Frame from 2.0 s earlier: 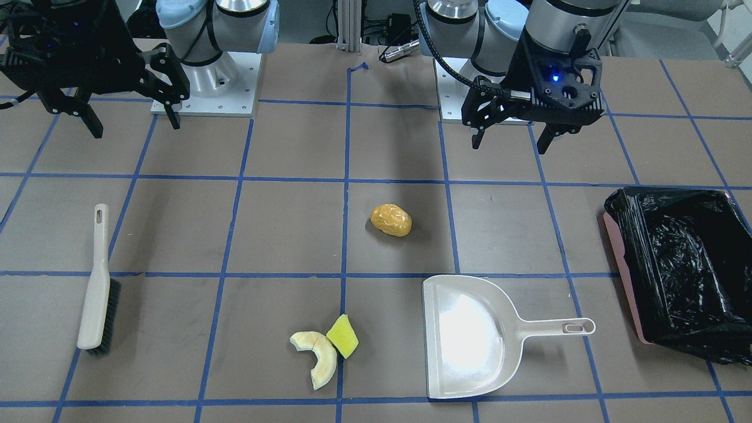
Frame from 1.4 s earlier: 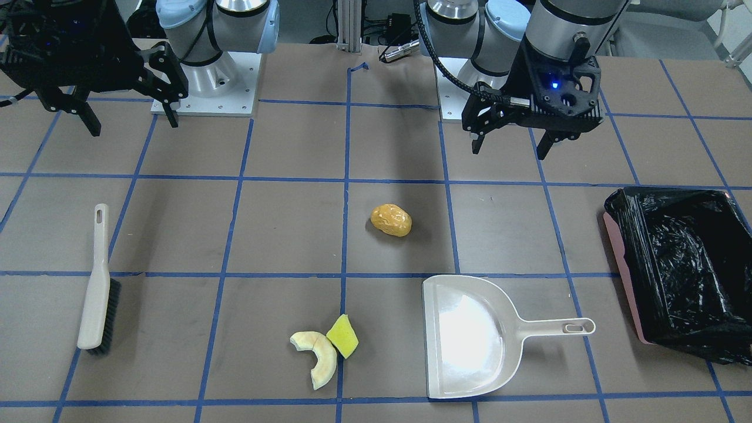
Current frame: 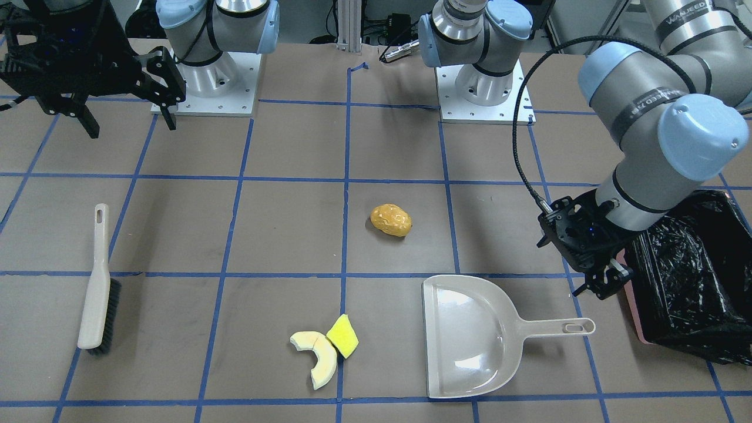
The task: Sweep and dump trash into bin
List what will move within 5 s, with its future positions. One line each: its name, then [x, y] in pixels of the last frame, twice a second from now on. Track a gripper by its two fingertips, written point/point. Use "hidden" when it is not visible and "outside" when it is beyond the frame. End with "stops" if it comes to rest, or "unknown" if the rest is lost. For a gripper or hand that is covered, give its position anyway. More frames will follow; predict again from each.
robot's left gripper: [573, 292]/[540, 248] [573, 324]/[548, 278] [570, 336]/[550, 290] [569, 342]/[552, 296] [563, 344]/[550, 300] [553, 345]/[542, 306] [547, 340]/[540, 315] [550, 345]/[540, 311] [554, 347]/[542, 307] [552, 340]/[544, 312] [553, 330]/[549, 314]
robot's right gripper: [172, 128]/[101, 135] [165, 147]/[93, 154] [149, 201]/[79, 210] [124, 220]/[56, 230] [100, 228]/[35, 239] [93, 243]/[34, 254] [99, 247]/[47, 256] [108, 243]/[59, 252] [111, 237]/[73, 243] [114, 232]/[84, 237] [106, 234]/[93, 236]

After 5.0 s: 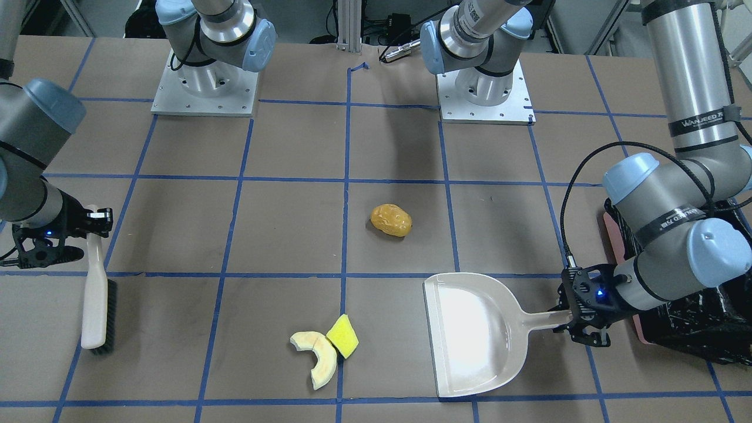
white hand brush: [96, 287] [145, 312] [201, 333] [275, 347] [345, 341] [413, 325] [467, 312] [434, 292] [379, 236] [346, 189] [338, 168]
white dustpan: [489, 331] [485, 327] [482, 324] [480, 323] [479, 323] [479, 323] [479, 323] [480, 320] [484, 294] [479, 258] [470, 230]
yellow sponge piece: [342, 336] [342, 336] [343, 336] [347, 335] [375, 323] [418, 305] [450, 290] [457, 285] [465, 262] [461, 229] [452, 202]
pale curved melon slice: [317, 357] [317, 357] [318, 357] [322, 357] [366, 348] [433, 334] [483, 324] [487, 320] [492, 295] [486, 261] [477, 233]
robot's left gripper: [553, 330]/[549, 313] [553, 325]/[549, 309] [545, 324]/[542, 308] [543, 324]/[540, 308] [543, 324]/[540, 308] [543, 324]/[540, 308] [542, 324]/[539, 308] [543, 323]/[540, 307] [552, 305]/[550, 290] [537, 258]/[536, 244] [531, 234]/[530, 220]
robot's right gripper: [106, 234]/[92, 236] [123, 238]/[108, 239] [213, 264]/[199, 264] [283, 278]/[270, 278] [340, 274]/[327, 273] [409, 260]/[396, 259] [474, 244]/[461, 244] [451, 228]/[438, 227] [395, 171]/[382, 168] [358, 126]/[346, 122] [366, 118]/[355, 113]

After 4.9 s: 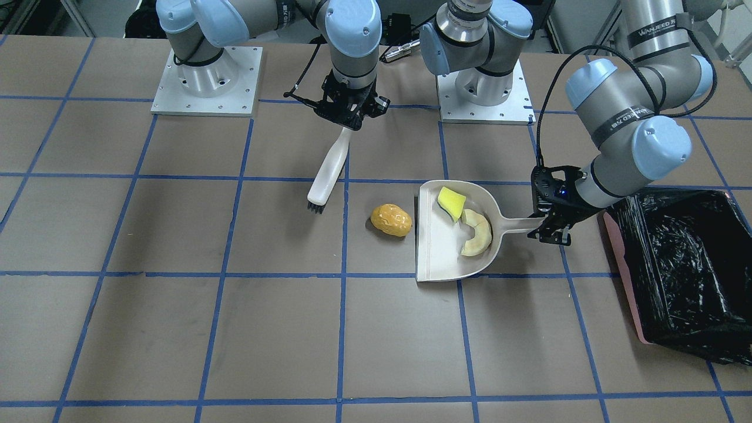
white hand brush: [333, 163] [357, 183] [382, 204] [412, 215] [433, 217] [421, 222] [371, 243] [265, 271] [159, 298] [61, 324] [73, 317]
white dustpan: [469, 230] [472, 229] [475, 228] [477, 228] [477, 228] [478, 229] [486, 229] [536, 229] [586, 229] [636, 228] [701, 207]
orange-brown potato: [391, 220] [402, 223] [413, 227] [438, 236] [462, 248] [460, 256] [469, 262] [529, 265] [590, 268] [651, 269] [726, 248]
yellow sponge piece: [451, 202] [455, 203] [459, 203] [457, 206] [452, 208] [451, 207] [459, 207] [504, 209] [549, 210] [596, 211] [669, 195]
pale curved melon slice: [476, 233] [480, 232] [483, 232] [484, 232] [482, 231] [483, 228] [491, 229] [540, 227] [589, 224] [640, 221] [712, 196]
robot's left gripper: [529, 235]/[528, 222] [540, 233]/[539, 219] [539, 233]/[537, 219] [537, 233]/[535, 220] [538, 234]/[536, 220] [538, 234]/[536, 221] [539, 235]/[537, 221] [552, 238]/[548, 224] [616, 229]/[609, 214] [707, 196]/[695, 183] outside
robot's right gripper: [363, 117]/[352, 112] [375, 132]/[365, 128] [395, 157]/[385, 154] [441, 172]/[430, 170] [454, 172]/[444, 171] [430, 170]/[419, 168] [383, 189]/[371, 188] [269, 238]/[255, 235] [147, 252]/[132, 251] [82, 261]/[66, 262] [95, 257]/[81, 257]

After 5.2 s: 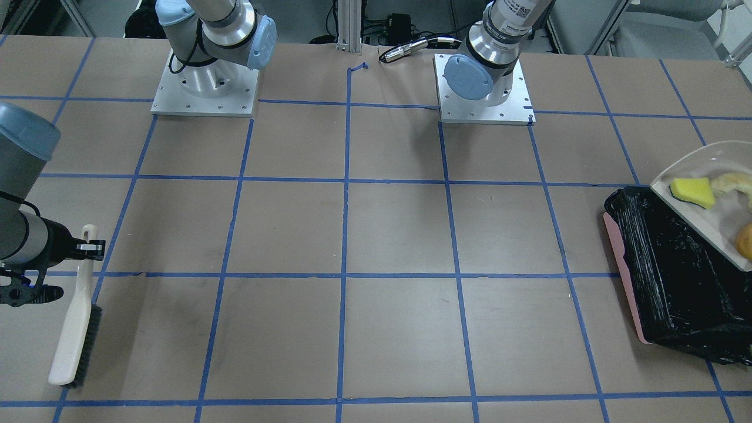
white dustpan: [723, 200] [723, 200] [692, 210] [642, 228] [592, 246] [542, 271] [490, 304] [481, 312] stops
orange-brown potato: [751, 241] [699, 270] [679, 282] [680, 281] [680, 281] [680, 281] [680, 281] hidden hidden hidden hidden
yellow sponge piece: [693, 190] [685, 229] [683, 246] [685, 249] [687, 251] hidden hidden hidden hidden hidden hidden
pale curved melon slice: [736, 188] [687, 221] [665, 234] [661, 233] [657, 233] hidden hidden hidden hidden hidden hidden
robot's left gripper: outside outside outside outside [739, 230]/[731, 212] [599, 276]/[595, 258] [559, 318]/[557, 300] [543, 324]/[542, 307] stops
robot's right gripper: [100, 256]/[86, 256] [105, 256]/[91, 255] [106, 255]/[93, 255] [106, 257]/[91, 257] [112, 257]/[80, 257] [99, 267]/[46, 267] [110, 229]/[48, 231] [171, 162]/[104, 161] [188, 140]/[121, 136] [195, 137]/[129, 134] [201, 136]/[136, 135]

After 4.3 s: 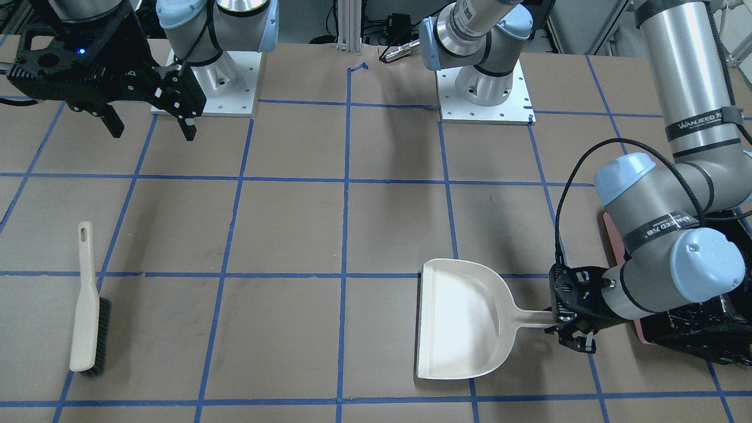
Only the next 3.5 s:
robot's left gripper: [546, 330]/[544, 313] [544, 327]/[542, 311] [542, 325]/[541, 309] [545, 327]/[543, 306] [560, 337]/[551, 290] [564, 298]/[542, 249] [554, 228]/[510, 188] [546, 161]/[490, 140]
robot's right gripper: [191, 138]/[125, 134] [200, 136]/[134, 135] [203, 136]/[138, 134] [206, 132]/[141, 131] [211, 122]/[146, 123] [191, 118]/[122, 117] [189, 117]/[119, 117] [190, 102]/[120, 102]

